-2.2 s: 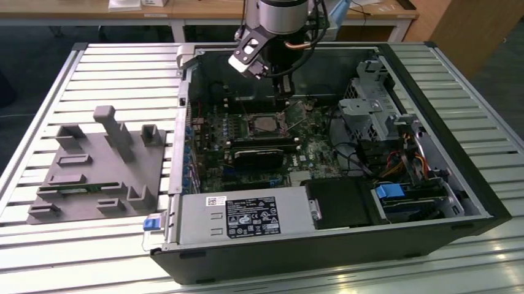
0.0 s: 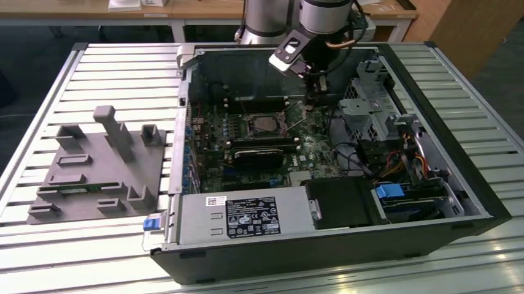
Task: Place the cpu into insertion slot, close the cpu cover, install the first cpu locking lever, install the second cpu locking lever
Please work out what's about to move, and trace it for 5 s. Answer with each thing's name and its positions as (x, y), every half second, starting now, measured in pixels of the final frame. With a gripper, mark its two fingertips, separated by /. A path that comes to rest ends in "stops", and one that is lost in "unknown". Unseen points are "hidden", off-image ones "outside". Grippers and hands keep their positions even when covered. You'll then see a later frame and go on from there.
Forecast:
gripper: (307, 108)/(307, 108) (311, 108)/(311, 108) (313, 109)/(313, 109) (313, 111)/(313, 111) (312, 114)/(312, 113) (312, 114)/(312, 114) (310, 115)/(310, 115) (304, 115)/(304, 115) (303, 115)/(303, 115) (301, 115)/(301, 115) (295, 116)/(295, 116)

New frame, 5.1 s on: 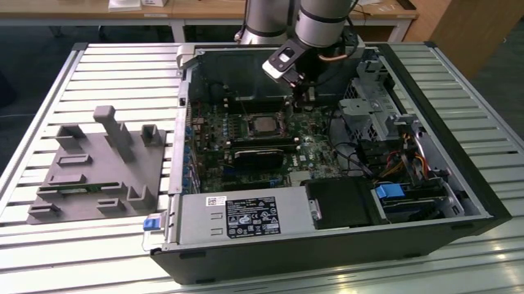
metal CPU locking lever: (290, 119) (288, 119) (286, 119) (284, 119) (282, 119) (280, 120) (278, 121) (276, 123) stops
gripper: (293, 116)/(293, 116) (288, 116)/(288, 116) (286, 116)/(286, 116) (285, 116)/(285, 116) (284, 116)/(284, 116) (279, 117)/(279, 116) (275, 117)/(275, 117) (271, 119)/(271, 119) (268, 120)/(268, 120) stops

